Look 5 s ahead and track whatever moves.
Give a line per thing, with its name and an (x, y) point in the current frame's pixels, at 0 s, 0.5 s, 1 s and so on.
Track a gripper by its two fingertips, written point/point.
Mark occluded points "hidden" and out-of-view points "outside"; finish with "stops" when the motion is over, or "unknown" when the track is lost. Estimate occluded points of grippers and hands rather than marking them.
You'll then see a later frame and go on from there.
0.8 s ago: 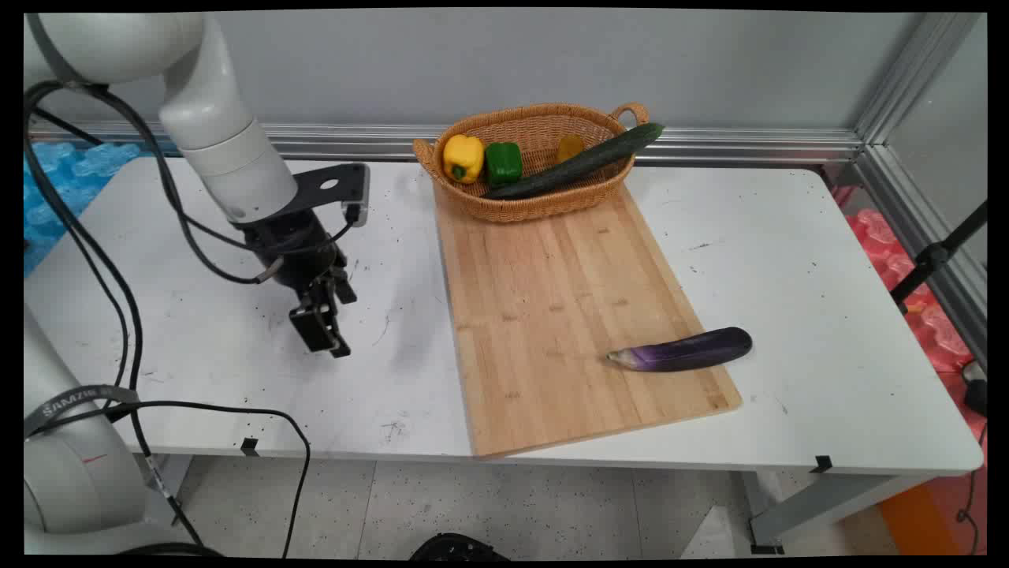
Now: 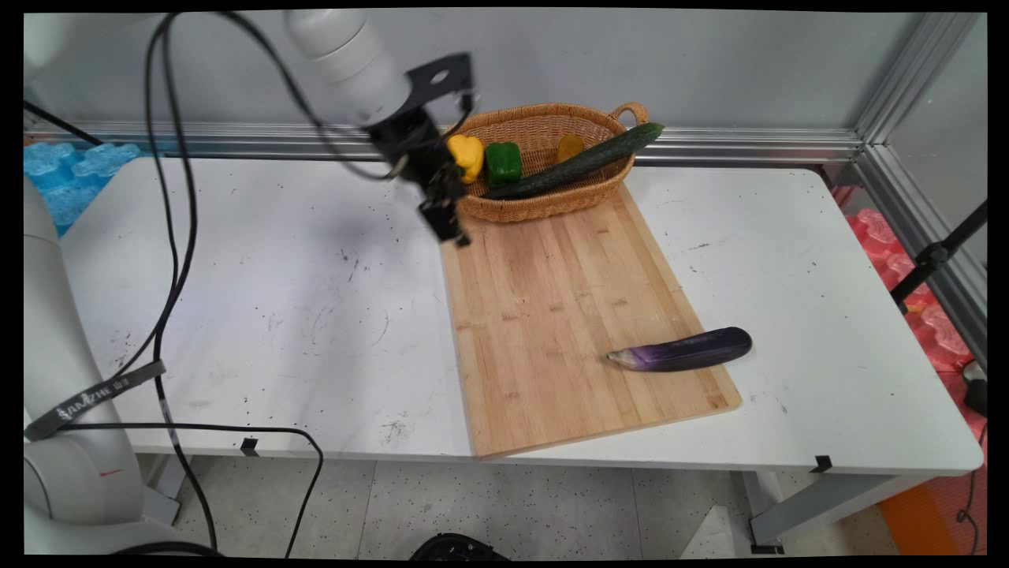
green cucumber: (579, 166) (579, 166) (579, 166) (579, 166) (579, 166) (579, 167) (579, 169) (580, 175) (583, 165) (594, 139) (621, 115)
black robot gripper: (464, 243)/(464, 196) (508, 200)/(505, 156) (553, 158)/(547, 117) (570, 159)/(566, 121) (576, 166)/(574, 130) (583, 172)/(582, 138) (590, 178)/(589, 147) (590, 181)/(588, 160) (594, 168)/(591, 151) (606, 138)/(602, 122) (640, 114)/(632, 98)

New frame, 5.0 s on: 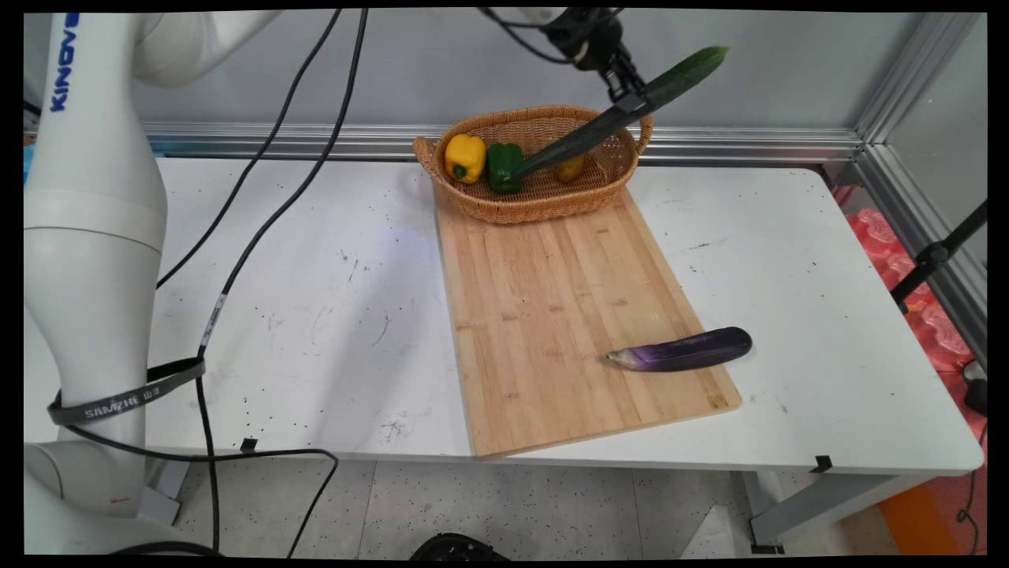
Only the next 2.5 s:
green cucumber: (621, 115) (655, 120) (639, 173) (620, 230) (603, 267) (589, 293)
black robot gripper: (640, 114)/(632, 98) (677, 118)/(669, 101) (663, 172)/(656, 154) (645, 230)/(639, 211) (624, 268)/(619, 251) (611, 296)/(606, 277)

